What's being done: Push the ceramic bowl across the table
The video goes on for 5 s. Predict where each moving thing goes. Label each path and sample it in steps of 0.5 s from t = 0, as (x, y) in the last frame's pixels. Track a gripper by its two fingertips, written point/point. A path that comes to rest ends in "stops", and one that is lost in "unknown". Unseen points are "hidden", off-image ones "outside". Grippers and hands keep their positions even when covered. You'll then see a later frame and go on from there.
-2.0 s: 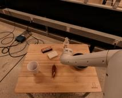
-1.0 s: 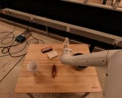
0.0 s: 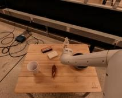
robot's right gripper: (65, 65)/(58, 59) (65, 65)/(58, 59) (65, 65)/(58, 59) (65, 65)/(58, 59) (65, 65)/(58, 59) (65, 65)/(58, 59) (68, 61)/(61, 55) (73, 55)/(66, 49) (75, 48)/(68, 43) (78, 46)/(71, 39) (79, 45)/(72, 38)

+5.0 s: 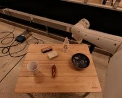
dark ceramic bowl: (80, 61) (80, 61) (80, 61) (80, 61) (80, 61) (80, 61) (80, 61) (80, 61) (80, 61) (81, 61) (81, 65)
robot's right gripper: (79, 45)/(72, 38) (79, 44)/(72, 37) (79, 44)/(72, 37) (79, 44)/(72, 37) (79, 44)/(73, 37) (79, 44)/(73, 37) (79, 46)/(73, 40) (79, 48)/(74, 41) (79, 51)/(74, 44) (79, 54)/(74, 48) (80, 58)/(75, 51)

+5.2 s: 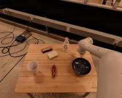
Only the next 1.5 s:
dark ceramic bowl: (81, 67) (81, 70) (81, 73) (81, 73)
robot's right gripper: (81, 59)/(76, 52) (81, 62)/(76, 55) (81, 64)/(76, 56) (79, 58)/(74, 50)

